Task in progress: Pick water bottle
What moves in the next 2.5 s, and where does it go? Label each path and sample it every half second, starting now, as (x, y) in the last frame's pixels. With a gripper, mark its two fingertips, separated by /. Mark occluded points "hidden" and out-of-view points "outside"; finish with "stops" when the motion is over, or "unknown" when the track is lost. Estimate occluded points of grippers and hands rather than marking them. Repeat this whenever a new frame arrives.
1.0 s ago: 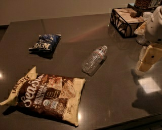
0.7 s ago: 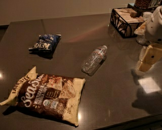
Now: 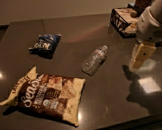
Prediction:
clear plastic water bottle: (94, 60) (94, 60) (94, 60) (94, 60) (93, 57) (87, 50)
robot gripper: (125, 31)/(132, 71) (105, 36)/(118, 69) (91, 40)/(108, 69) (89, 46)/(105, 68) (90, 51)/(100, 64) (87, 46)/(92, 55)

